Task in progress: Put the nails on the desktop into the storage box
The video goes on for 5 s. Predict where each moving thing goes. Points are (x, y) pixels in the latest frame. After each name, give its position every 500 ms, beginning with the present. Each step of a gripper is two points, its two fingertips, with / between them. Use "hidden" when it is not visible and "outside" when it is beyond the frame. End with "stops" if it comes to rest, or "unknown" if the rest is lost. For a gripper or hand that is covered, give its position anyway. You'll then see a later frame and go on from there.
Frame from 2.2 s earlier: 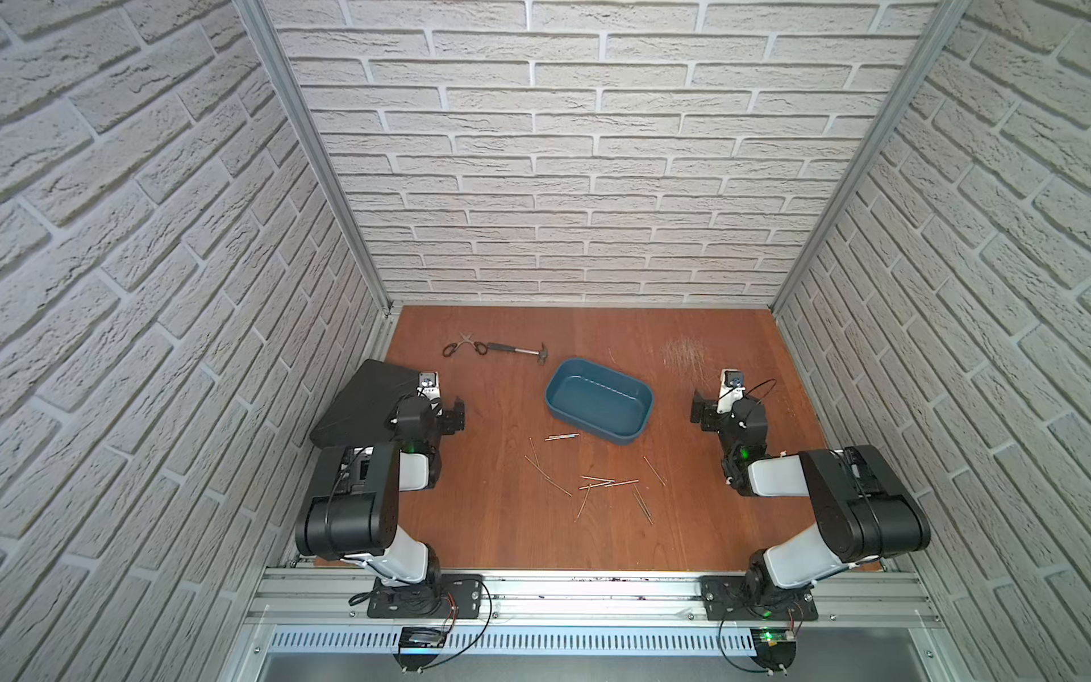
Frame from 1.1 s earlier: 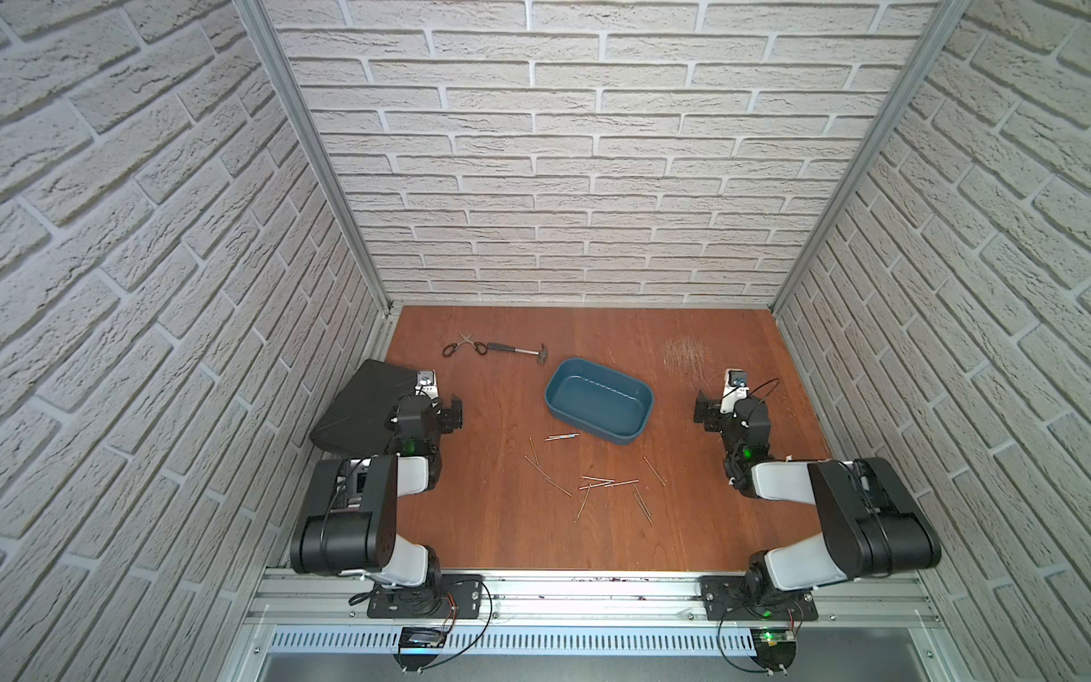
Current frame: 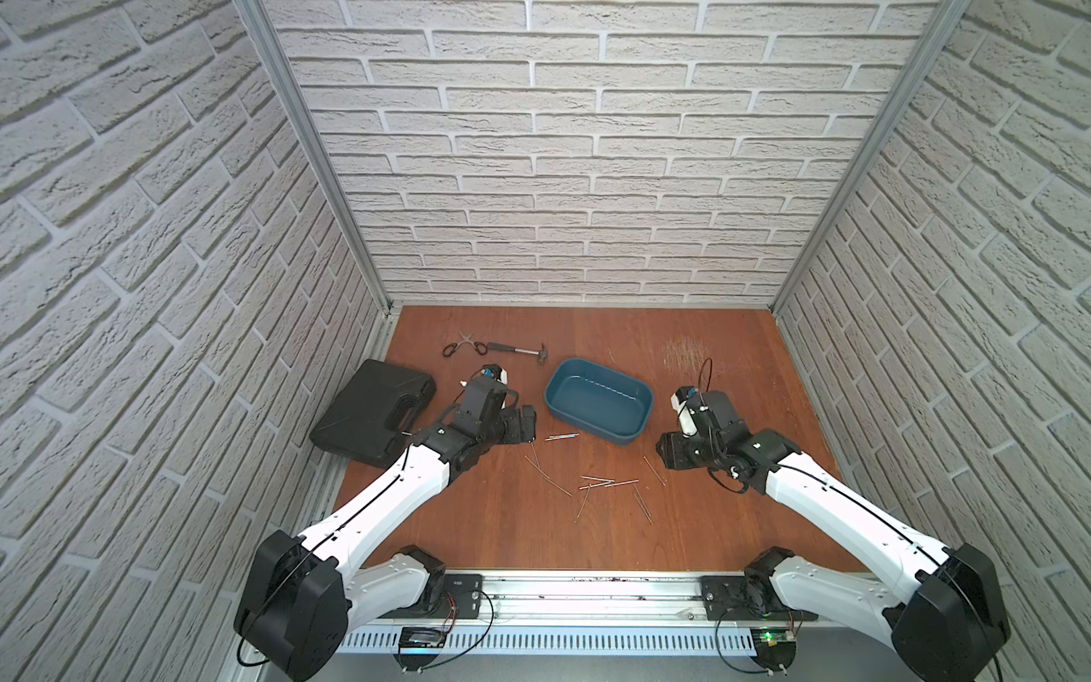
robot's left gripper: (497, 420)/(536, 417) (519, 448)/(557, 449) (514, 456)/(551, 455) stops
robot's right gripper: (657, 448)/(681, 446) (648, 472)/(661, 468) (646, 469)/(655, 466) (645, 466)/(652, 464) (642, 463)/(648, 462) (642, 462)/(643, 462) (647, 471)/(647, 471) (653, 468)/(654, 468) (640, 468)/(647, 467) stops

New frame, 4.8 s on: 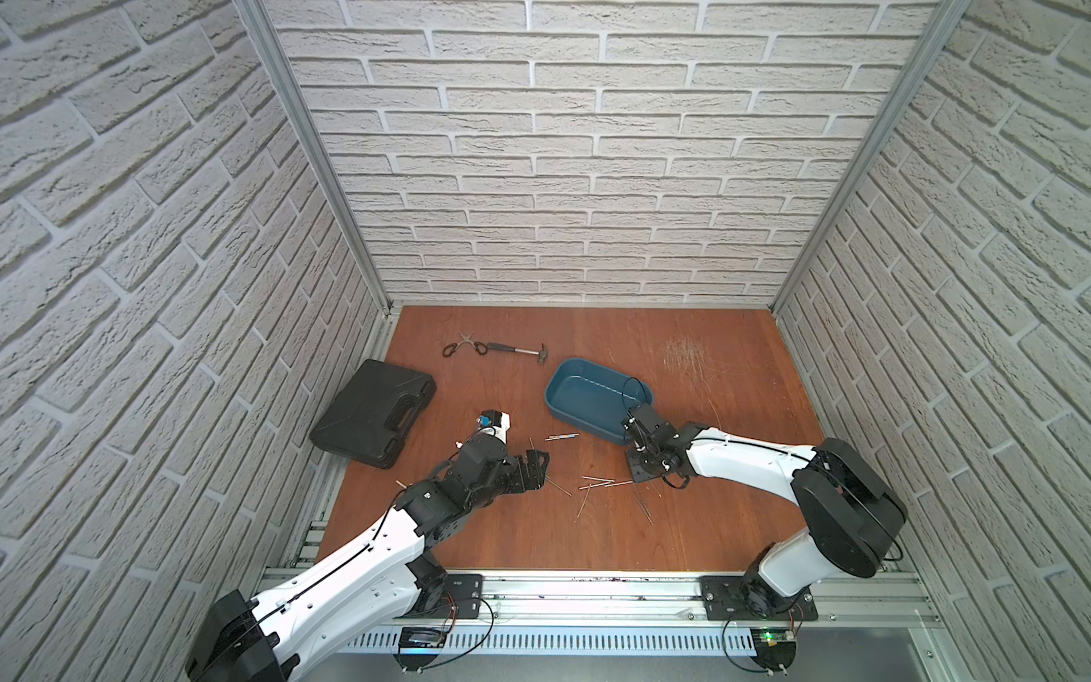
robot's left gripper: (512, 462)/(548, 458) (511, 462)/(547, 457) (511, 462)/(547, 457) (510, 463)/(546, 457) (510, 462)/(546, 457) (510, 464)/(546, 459) (510, 466)/(547, 461) (508, 469)/(546, 464) (512, 466)/(551, 465) (532, 479)/(571, 485) (540, 476)/(579, 485)
robot's right gripper: (637, 466)/(642, 465) (636, 465)/(639, 464) (638, 466)/(642, 465) (640, 465)/(640, 465) (649, 470)/(649, 470) (650, 443)/(650, 442) (602, 402)/(611, 398) (602, 400)/(620, 393) (633, 466)/(650, 460) (642, 504)/(659, 499) (644, 520)/(655, 517)

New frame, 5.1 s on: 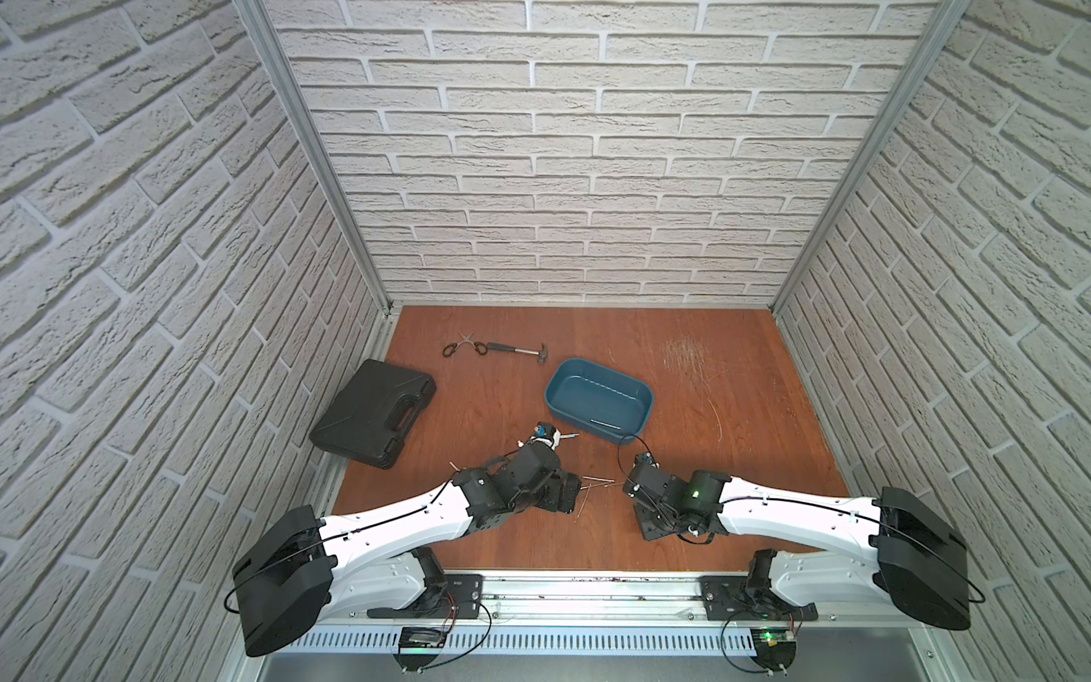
robot's left gripper: (540, 476)/(579, 485) (540, 474)/(579, 482) (540, 474)/(579, 482) (539, 474)/(579, 482) (539, 474)/(578, 482) (538, 471)/(577, 479) (536, 471)/(575, 479) (531, 472)/(571, 480) (526, 474)/(566, 481) (534, 470)/(574, 482) (616, 467)/(642, 491)
robot's right gripper: (644, 520)/(654, 517) (645, 519)/(652, 517) (646, 520)/(652, 519) (647, 521)/(647, 521) (650, 522)/(651, 522) (656, 508)/(657, 508) (647, 450)/(648, 450) (614, 402)/(614, 401) (594, 391)/(614, 385) (648, 403)/(673, 397) (680, 387)/(705, 383)

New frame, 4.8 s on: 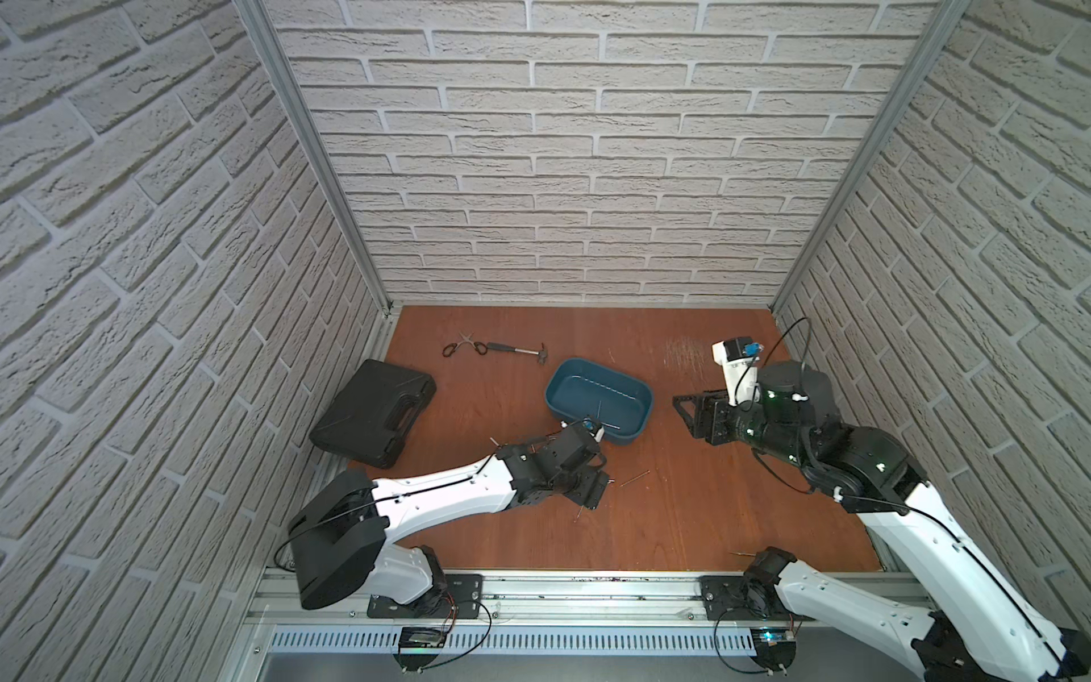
robot's left gripper: (573, 466)/(606, 486) (666, 476)/(685, 501) (712, 507)/(726, 532) (730, 538)/(740, 559) (740, 545)/(748, 563) (743, 552)/(746, 558) (741, 546)/(741, 546) (717, 527)/(717, 527) (715, 522)/(719, 529) (724, 525)/(730, 534) (728, 522)/(732, 528)
robot's right gripper: (675, 400)/(703, 396) (688, 382)/(709, 379) (683, 374)/(701, 372) (680, 373)/(697, 371) (679, 374)/(696, 373) (678, 373)/(696, 372) (678, 373)/(696, 372) (680, 373)/(697, 372) (680, 375)/(697, 373) stops

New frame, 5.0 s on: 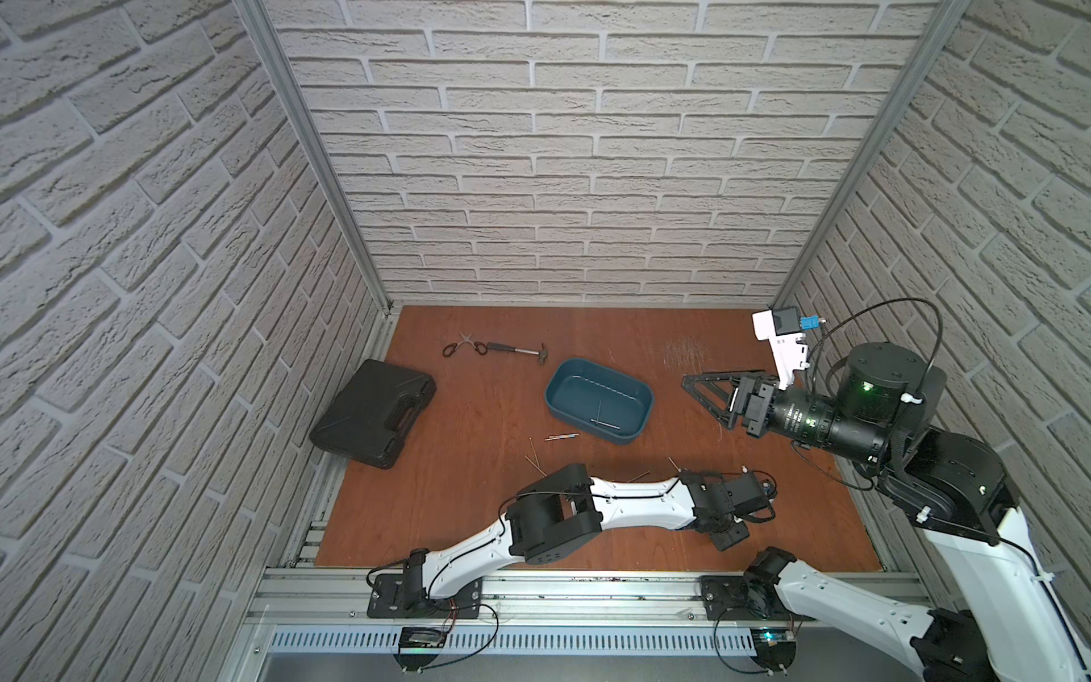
robot's left gripper: (728, 522)/(732, 528) (728, 523)/(728, 523) (718, 521)/(718, 521) (700, 518)/(700, 518) (677, 515)/(677, 515) (662, 503)/(671, 514) (647, 495)/(656, 503) (649, 495)/(659, 503) (655, 497)/(664, 504) (660, 501)/(660, 501) (648, 500)/(648, 500)
robot's right gripper: (684, 381)/(701, 379) (675, 384)/(698, 382) (683, 387)/(712, 384) (688, 386)/(720, 383) (681, 396)/(716, 393) (676, 397)/(711, 394) (691, 395)/(727, 392) (692, 396)/(729, 392) (700, 399)/(737, 394) stops

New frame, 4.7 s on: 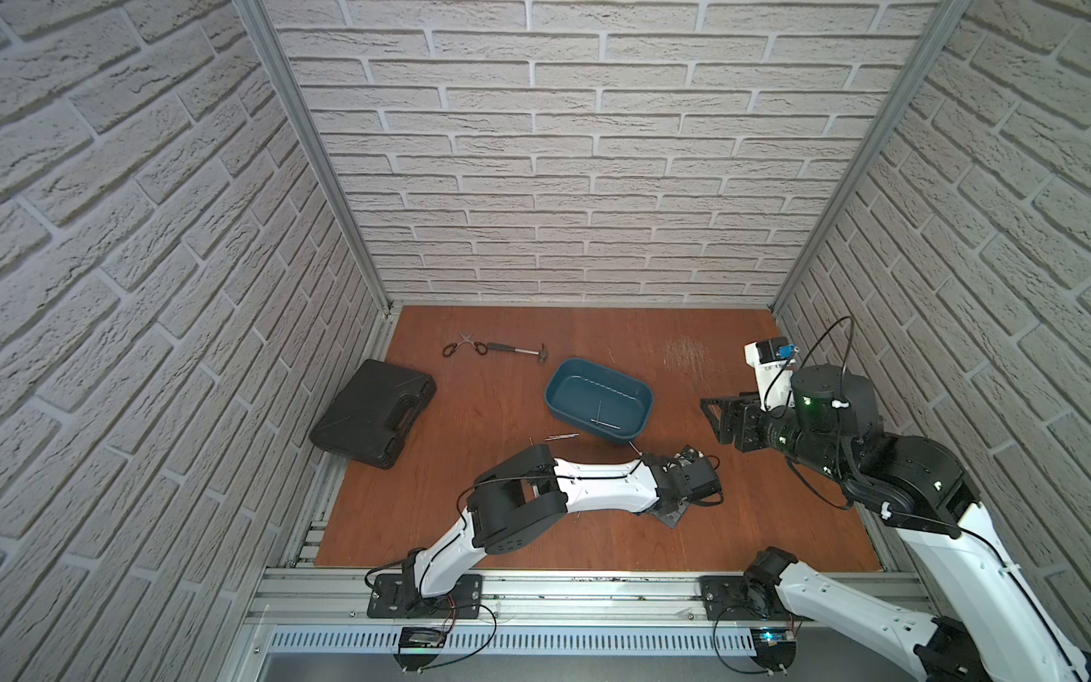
thin metal nail: hidden hidden hidden hidden hidden (583, 501) (583, 501) (583, 501) (582, 500) (581, 498) (578, 454)
robot's left gripper: (659, 500)/(659, 500) (644, 497)/(644, 497) (624, 493)/(624, 493) (602, 477)/(602, 477) (581, 472)/(581, 472) (583, 489)/(587, 490) (587, 494)/(594, 497) (592, 498)/(594, 498) (587, 498)/(588, 498) (583, 484)/(585, 485) (581, 431)/(582, 431)
robot's right gripper: (703, 402)/(740, 397) (697, 408)/(733, 403) (672, 408)/(706, 404) (643, 402)/(675, 400) (639, 443)/(664, 441) (638, 457)/(662, 454) stops

